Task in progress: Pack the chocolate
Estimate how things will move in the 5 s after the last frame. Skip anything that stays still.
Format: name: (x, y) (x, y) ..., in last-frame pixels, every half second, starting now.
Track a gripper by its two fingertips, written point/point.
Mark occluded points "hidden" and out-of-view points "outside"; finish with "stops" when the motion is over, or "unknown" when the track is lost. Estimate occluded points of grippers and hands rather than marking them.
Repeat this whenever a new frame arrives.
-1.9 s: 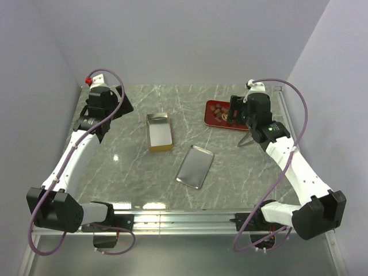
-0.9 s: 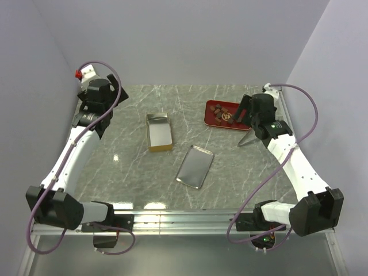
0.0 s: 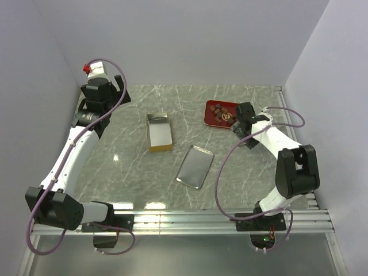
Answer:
metal tongs: (252, 137) (252, 137) (252, 137) (253, 138) (254, 139) (256, 138) (260, 129) (241, 121) (226, 120) (224, 122) (226, 124)
robot's left gripper: (103, 97)/(125, 91) (101, 101)/(122, 95) (100, 101)/(121, 95) (99, 99)/(120, 92) (100, 96)/(121, 89) (101, 96)/(121, 90) (103, 102)/(124, 96) (100, 107)/(121, 101) stops
robot's right gripper: (238, 133)/(249, 145) (242, 135)/(252, 147) (243, 138)/(254, 149) (248, 134)/(258, 145) (251, 133)/(258, 141) (254, 137)/(260, 144) (259, 132)/(266, 139) (239, 122)/(247, 127) (222, 125)/(230, 128) (223, 128)/(231, 130) (224, 130)/(232, 131)

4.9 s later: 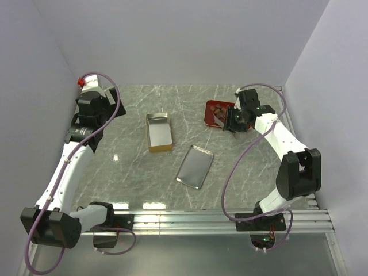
metal tongs: (226, 124) (227, 125) (227, 124) (215, 119) (188, 124) (174, 128) (181, 124) (198, 117) (211, 118) (224, 119) (223, 121)
brown rectangular chocolate: (218, 120) (220, 120) (220, 119) (204, 110) (173, 117) (155, 130) (152, 136) stops
robot's right gripper: (224, 129)/(232, 130) (225, 132)/(231, 132) (224, 132)/(228, 132) (219, 126)/(223, 126) (183, 124)/(186, 123) (175, 133)/(180, 132) (177, 132)/(182, 130) (208, 117)/(213, 117) (222, 117)/(228, 118) (222, 124)/(231, 124) (221, 126)/(230, 126)

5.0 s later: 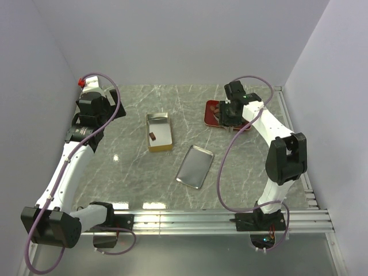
metal tongs: (223, 121) (223, 122) (224, 117) (218, 109) (191, 114) (171, 122) (172, 122) (172, 122) (197, 115) (221, 112) (225, 117)
dark square chocolate: (219, 115) (219, 115) (220, 110) (212, 100) (181, 107) (159, 116) (160, 120) (162, 128) stops
robot's right gripper: (221, 126)/(230, 126) (222, 128)/(228, 129) (223, 123)/(229, 123) (221, 112)/(226, 112) (184, 116)/(189, 115) (172, 127)/(178, 126) (172, 128)/(178, 126) (172, 128)/(179, 127) (188, 118)/(195, 117) (220, 114)/(227, 114) (223, 123)/(230, 123)

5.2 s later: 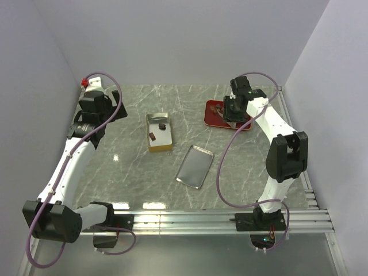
metal tongs: (227, 117) (226, 117) (225, 116) (226, 116) (225, 112) (213, 110) (188, 117) (173, 120) (174, 119) (218, 108) (229, 109)
brown oval chocolate: (216, 112) (217, 111) (218, 110) (220, 109) (219, 106) (204, 104) (175, 112) (158, 131) (154, 133) stops
robot's right gripper: (224, 121)/(232, 122) (222, 121)/(229, 122) (221, 119)/(228, 120) (223, 121)/(228, 122) (225, 115)/(229, 115) (205, 115)/(208, 115) (177, 123)/(181, 122) (173, 126)/(179, 124) (174, 125)/(180, 123) (214, 109)/(220, 110) (228, 115)/(234, 115)

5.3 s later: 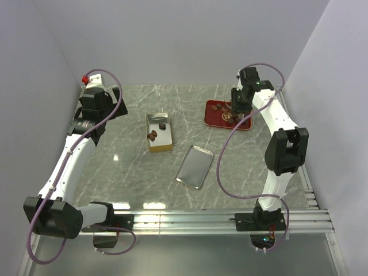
metal tongs: (235, 110) (233, 116) (234, 116) (229, 117) (225, 118) (204, 118) (185, 122) (174, 124) (177, 120) (195, 115) (224, 113)
brown rectangular chocolate: (224, 110) (224, 110) (225, 109) (220, 109) (214, 110) (189, 112) (166, 117) (161, 131) (167, 143) stops
robot's right gripper: (232, 113)/(238, 113) (231, 120)/(237, 120) (232, 120)/(237, 120) (234, 121)/(238, 121) (225, 122)/(229, 121) (189, 115)/(193, 114) (176, 126)/(180, 125) (175, 129)/(180, 127) (175, 129)/(180, 127) (199, 109)/(204, 108) (221, 117)/(228, 117)

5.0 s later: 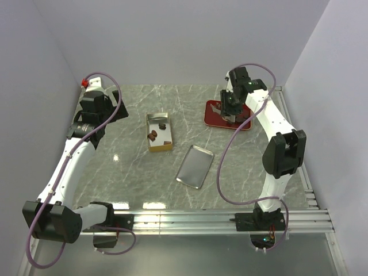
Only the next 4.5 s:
metal tongs: (224, 113) (225, 115) (225, 115) (223, 114) (224, 114) (215, 116) (185, 121) (172, 122) (173, 122) (186, 114)
brown round chocolate: (218, 105) (218, 105) (218, 105) (217, 105) (217, 106) (205, 109) (171, 116) (156, 122) (158, 135) (160, 144)
robot's right gripper: (221, 116)/(227, 116) (223, 115)/(230, 115) (223, 119)/(229, 119) (221, 116)/(226, 116) (223, 118)/(227, 118) (219, 118)/(223, 118) (177, 121)/(181, 119) (172, 128)/(177, 126) (172, 128)/(178, 126) (180, 122)/(185, 120)

